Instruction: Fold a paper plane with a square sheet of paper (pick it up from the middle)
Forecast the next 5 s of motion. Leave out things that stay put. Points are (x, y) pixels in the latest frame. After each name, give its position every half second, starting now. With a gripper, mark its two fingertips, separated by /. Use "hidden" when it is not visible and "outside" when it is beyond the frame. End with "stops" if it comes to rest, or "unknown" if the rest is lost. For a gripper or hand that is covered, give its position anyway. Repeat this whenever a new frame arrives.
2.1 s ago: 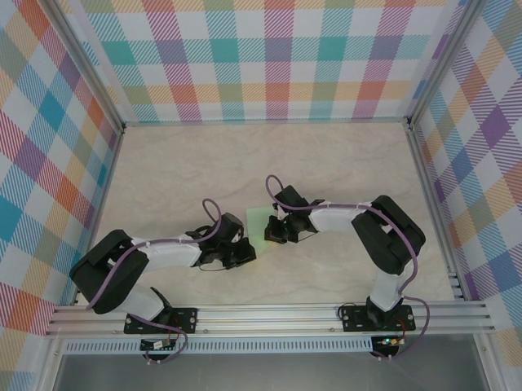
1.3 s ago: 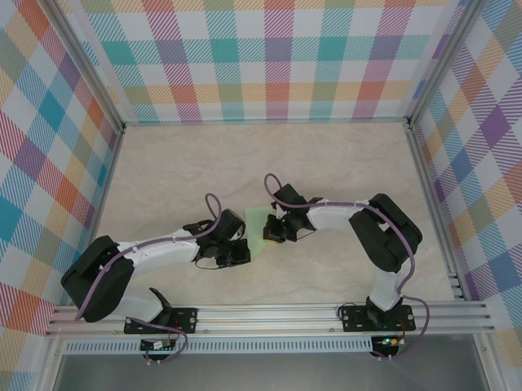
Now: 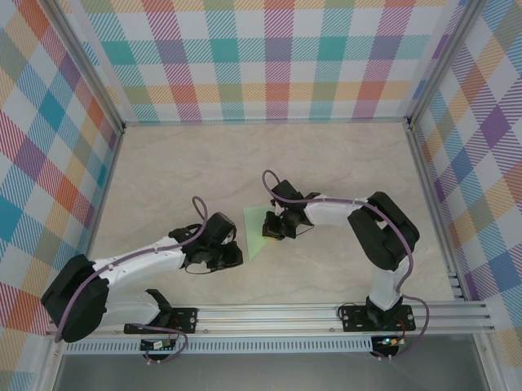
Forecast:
light green folded paper: (258, 228) (258, 228) (261, 228) (274, 235) (274, 235) (268, 230) (264, 226) stops
robot's left gripper: (236, 262)/(240, 262) (222, 247)/(238, 241) (220, 247)/(241, 239) (233, 240)/(257, 239) (251, 227)/(269, 235) (248, 226)/(266, 233) (249, 227)/(263, 232) (252, 233)/(259, 237) (254, 232)/(255, 233) stops
robot's right gripper: (265, 236)/(266, 236) (255, 208)/(260, 209) (265, 214)/(271, 215) (279, 219)/(294, 223) (287, 222)/(303, 229) (278, 220)/(293, 226) (268, 214)/(283, 218) (277, 210)/(294, 215) (280, 214)/(296, 219) (282, 224)/(297, 232) (273, 224)/(283, 231)

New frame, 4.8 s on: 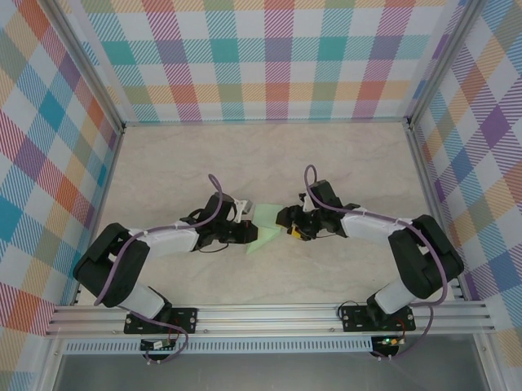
light green folded paper: (266, 224) (266, 223) (265, 223) (264, 223) (267, 224) (273, 227) (279, 231) stops
robot's left gripper: (258, 234)/(258, 234) (259, 230)/(259, 230) (256, 229)/(257, 229) (237, 230)/(251, 230) (236, 236)/(251, 242) (255, 237)/(266, 247) (266, 238)/(273, 245) (269, 237)/(273, 242) (270, 238)/(271, 239) (274, 242)/(274, 242) (274, 241)/(274, 241)
robot's right gripper: (276, 224)/(287, 231) (268, 223)/(277, 230) (267, 225)/(272, 229) (271, 228)/(271, 229) (275, 230)/(276, 231) (280, 228)/(281, 229) (279, 230)/(279, 230) (278, 230)/(279, 230) (277, 223)/(287, 234) stops

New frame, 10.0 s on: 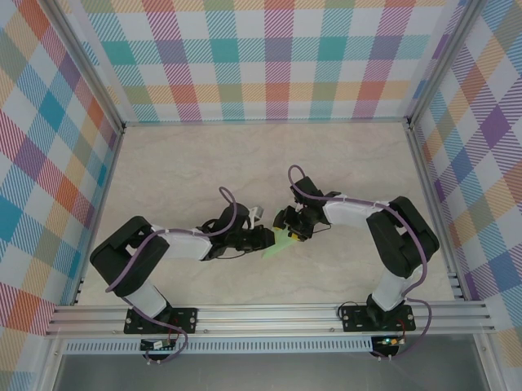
robot's left gripper: (274, 241)/(276, 241) (275, 240)/(275, 240) (274, 242)/(274, 242) (273, 237)/(277, 236) (259, 229)/(265, 227) (267, 233)/(269, 232) (276, 233)/(276, 233) (274, 235)/(274, 235) (274, 236)/(274, 236) (272, 228)/(274, 228) (272, 232)/(274, 231)

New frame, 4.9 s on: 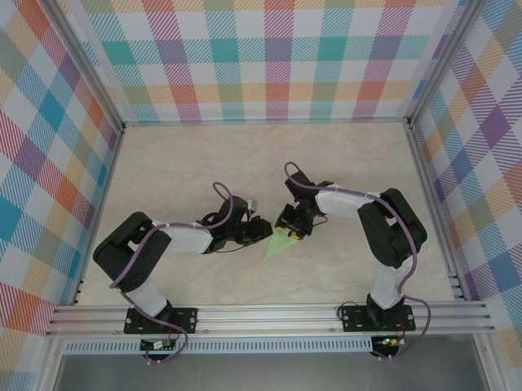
robot's right gripper: (281, 231)/(291, 237) (281, 232)/(291, 237) (281, 232)/(291, 237) (281, 232)/(291, 238) (280, 233)/(291, 239) (279, 233)/(291, 239) (279, 231)/(290, 237) (283, 216)/(294, 221) (275, 225)/(278, 227) (278, 228)/(281, 229) (279, 229)/(282, 230)

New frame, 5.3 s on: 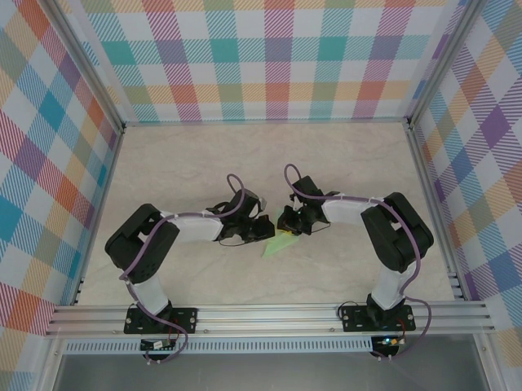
robot's left gripper: (273, 234)/(274, 234) (275, 228)/(275, 228) (275, 237)/(275, 237) (273, 239)/(273, 239) (274, 239)/(274, 239) (274, 239)/(274, 239) (274, 239)/(274, 239) (274, 239)/(274, 239) (275, 236)/(277, 236) (274, 247)/(276, 246) (270, 247)/(273, 247)
robot's right gripper: (279, 229)/(282, 230) (280, 230)/(282, 230) (280, 230)/(282, 230) (281, 228)/(283, 229) (289, 219)/(291, 220) (303, 199)/(305, 200) (284, 222)/(286, 223) (281, 229)/(283, 230) stops

